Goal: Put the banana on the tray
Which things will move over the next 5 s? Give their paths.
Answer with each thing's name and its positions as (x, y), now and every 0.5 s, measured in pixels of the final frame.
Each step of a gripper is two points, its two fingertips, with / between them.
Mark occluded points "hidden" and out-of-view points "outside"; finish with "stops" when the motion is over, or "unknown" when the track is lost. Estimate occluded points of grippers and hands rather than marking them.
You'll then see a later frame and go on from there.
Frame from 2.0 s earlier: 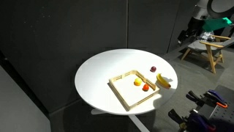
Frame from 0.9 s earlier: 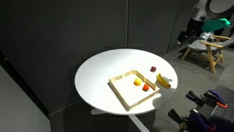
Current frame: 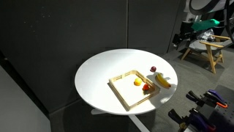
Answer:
gripper: (187, 47)/(176, 50) (184, 52)/(174, 55) (180, 56)/(170, 59) (178, 60)/(168, 63) (177, 60)/(168, 63) (177, 61)/(168, 63) (175, 63)/(166, 66) (173, 66)/(164, 69) (170, 70)/(161, 72) (167, 72)/(158, 75) (166, 74)/(157, 77)

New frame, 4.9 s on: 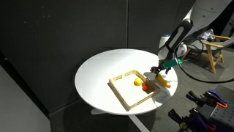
yellow banana: (163, 81) (163, 81) (164, 81) (166, 78) (167, 76) (166, 75) (164, 76) (161, 79) (160, 80) stops
gripper: (166, 74)/(157, 76) (166, 75)/(157, 78) (164, 77)/(159, 78) (164, 76)/(160, 77) (165, 72)/(161, 73) (163, 71)/(159, 72) (160, 73)/(156, 75) (155, 76)/(152, 78) stops

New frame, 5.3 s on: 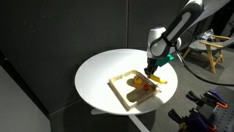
yellow banana: (157, 79) (154, 80) (150, 83) (146, 86) (142, 88) (138, 90) (135, 92) (133, 92) stops
gripper: (152, 76)/(149, 78) (149, 76)/(145, 78) (145, 79)/(142, 81) (140, 83)/(137, 85) (136, 84)/(133, 87) (133, 84)/(130, 86) (134, 82)/(128, 86) (135, 80)/(128, 85) (139, 76)/(131, 82) (146, 72)/(138, 78) (155, 67)/(146, 72)

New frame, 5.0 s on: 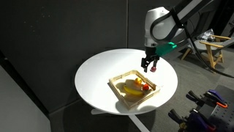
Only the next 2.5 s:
gripper: (155, 67)/(146, 72) (162, 60)/(152, 64) (165, 53)/(155, 56) (171, 47)/(161, 51) (179, 44)/(169, 47) (183, 42)/(174, 46)

